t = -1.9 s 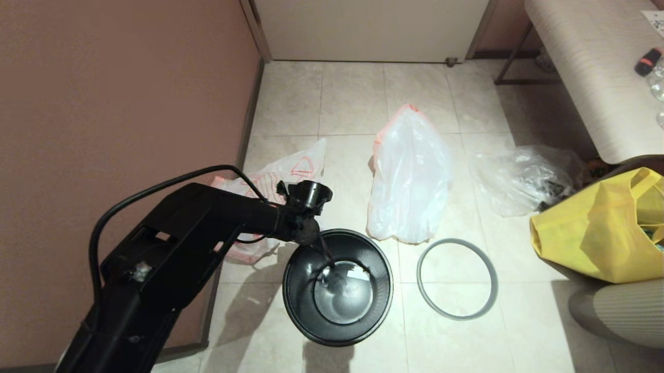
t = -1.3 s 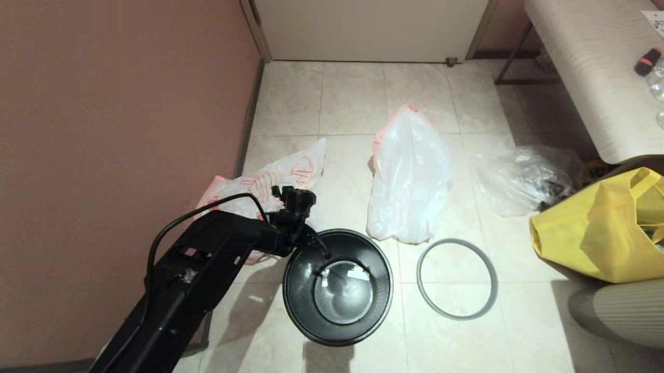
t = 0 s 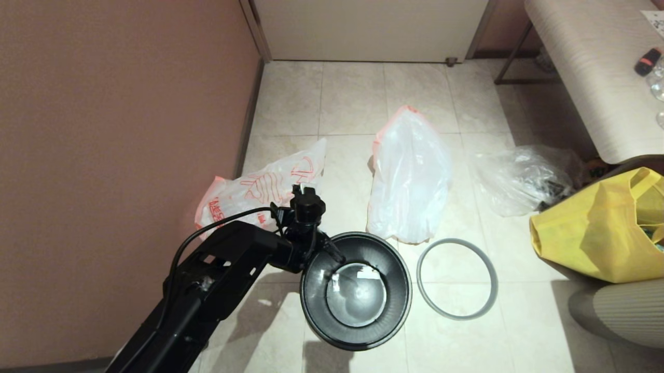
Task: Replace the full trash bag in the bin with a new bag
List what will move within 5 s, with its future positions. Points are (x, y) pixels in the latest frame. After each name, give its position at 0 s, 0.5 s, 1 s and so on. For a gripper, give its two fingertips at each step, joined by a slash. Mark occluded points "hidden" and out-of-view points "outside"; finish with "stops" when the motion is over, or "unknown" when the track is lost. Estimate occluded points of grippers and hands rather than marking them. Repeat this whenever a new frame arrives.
black trash bin: (356, 290) (359, 292) (359, 292) (362, 296) (365, 299) stops
white plastic bag with red print: (266, 200) (266, 200) (266, 200) (267, 201) (267, 201) (267, 201) (267, 202) (267, 202) (268, 202) (274, 200) (296, 195)
robot's left gripper: (272, 204)/(304, 206) (259, 190)/(294, 192) (242, 199)/(276, 197) (251, 213)/(284, 212) (257, 208)/(290, 206) (256, 217)/(288, 216) (252, 220)/(284, 219) (256, 221)/(280, 220) (268, 221)/(268, 221) (271, 208)/(272, 208) (271, 197)/(272, 197)

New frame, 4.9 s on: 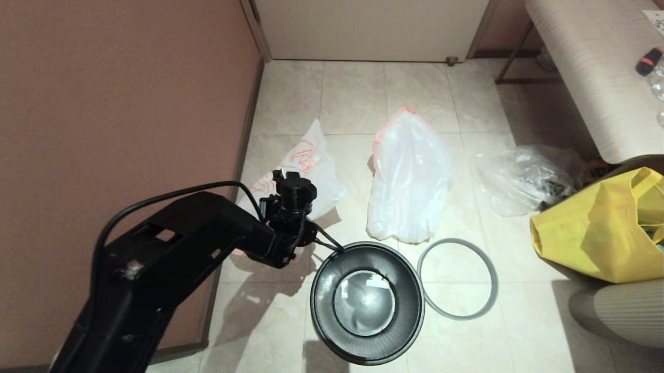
white plastic bag with red print: (294, 194) (308, 207) (318, 214) (319, 214) (317, 214) (316, 214) (313, 216) (303, 228) (291, 237) (275, 234) (272, 229)
robot's left gripper: (273, 197)/(274, 197) (252, 194)/(252, 194) (270, 216)/(271, 216) (289, 200)/(312, 200) (307, 215)/(335, 217) (301, 229)/(321, 230) (308, 231)/(309, 231) (297, 243)/(298, 243) (281, 232)/(282, 232) (248, 218)/(249, 218) (244, 232)/(245, 233)

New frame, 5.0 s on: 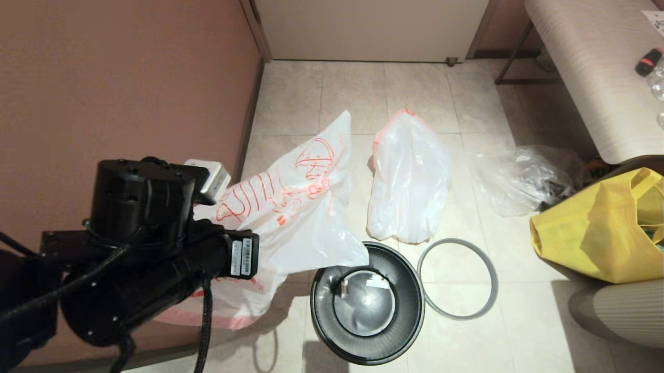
white plastic bag with red print: (272, 229) (318, 286) (334, 309) (327, 303) (323, 299) (320, 295) (315, 290) (312, 292) (308, 295) (308, 301) (304, 324)
robot's left gripper: (244, 232)/(245, 233) (262, 268)/(263, 268) (274, 312)/(275, 313) (308, 304)/(309, 304) (307, 283)/(308, 283) (312, 279)/(313, 279) (314, 276)/(315, 276) (309, 270)/(336, 273) (286, 227)/(333, 229) (268, 209)/(324, 207) (251, 197)/(310, 192)
robot's right gripper: outside outside outside (524, 280)/(525, 280) (437, 299)/(438, 299) (398, 295)/(399, 295) (389, 310)/(390, 309) (382, 302)/(382, 302) (375, 305)/(376, 305) (386, 325)/(387, 325) (377, 332)/(378, 331)

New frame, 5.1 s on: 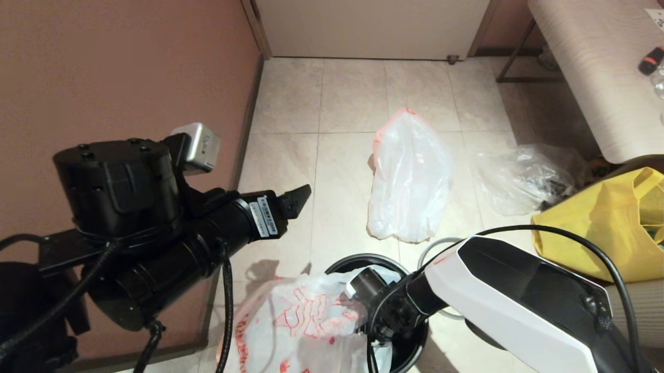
black trash bin: (372, 316) (385, 320) (402, 315) (410, 312) (402, 311) (409, 301) (431, 275) (433, 269) stops
white plastic bag with red print: (308, 329) (316, 332) (329, 329) (335, 327) (332, 326) (341, 317) (369, 290) (375, 288) (382, 291) stops
grey bin rim ring: (458, 279) (458, 279) (458, 279) (458, 279) (458, 279) (458, 278) (471, 269) (477, 267) stops
robot's left gripper: (250, 196)/(309, 190) (245, 192)/(303, 185) (236, 188)/(294, 179) (238, 191)/(294, 183) (238, 193)/(294, 185) (236, 192)/(291, 183) (238, 193)/(294, 184) (239, 191)/(296, 183) (241, 191)/(298, 183) (244, 194)/(302, 187) (247, 195)/(304, 188)
robot's right gripper: (376, 331)/(377, 331) (384, 334)/(384, 334) (425, 345)/(425, 344) (406, 328)/(406, 328) (397, 310)/(397, 310) (408, 290)/(409, 290) (427, 270)/(427, 270) (431, 280)/(431, 280) (441, 268)/(442, 268) (446, 254)/(447, 254) (466, 257)/(467, 257)

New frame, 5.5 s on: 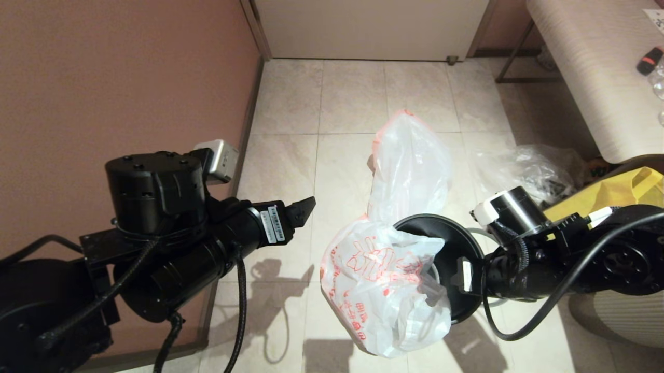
black trash bin: (434, 269) (434, 269) (434, 270) (434, 270) (434, 270) (435, 265) (436, 254) (434, 257) stops
robot's left gripper: (255, 206)/(312, 201) (253, 204)/(310, 199) (254, 205)/(311, 201) (254, 204)/(311, 200) (254, 205)/(311, 200) (252, 205)/(309, 200) (250, 203)/(306, 198) (248, 201)/(304, 195) (244, 196)/(302, 190) (241, 191)/(299, 183) (259, 207)/(318, 205)
robot's right gripper: (453, 280)/(478, 283) (419, 304)/(464, 309) (392, 302)/(438, 306) (415, 302)/(417, 303) (433, 285)/(434, 285) (423, 257)/(424, 257) (420, 257)/(421, 257) (430, 281)/(431, 281) (424, 279)/(444, 277) (432, 274)/(469, 275) (472, 290)/(478, 289)

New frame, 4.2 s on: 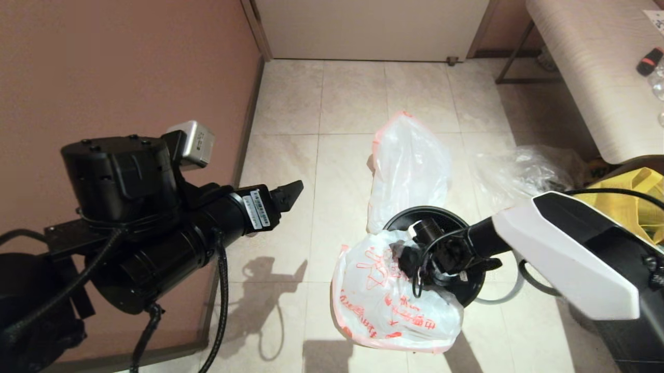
robot's left gripper: (242, 193)/(300, 186) (244, 194)/(302, 188) (278, 227)/(339, 231) (374, 267)/(442, 282) (435, 244)/(533, 245) (449, 242)/(566, 239) (369, 242)/(442, 234) (300, 227)/(360, 221) (294, 220)/(359, 216) (273, 220)/(340, 217) (273, 223)/(339, 221)
robot's right gripper: (425, 278)/(452, 276) (441, 274)/(473, 276) (483, 285)/(484, 285) (472, 269)/(472, 269) (466, 266)/(467, 266) (454, 248)/(455, 248) (480, 288)/(481, 288) (462, 331)/(463, 331) (466, 330)/(474, 328) (473, 351)/(487, 335) (448, 342)/(461, 318)

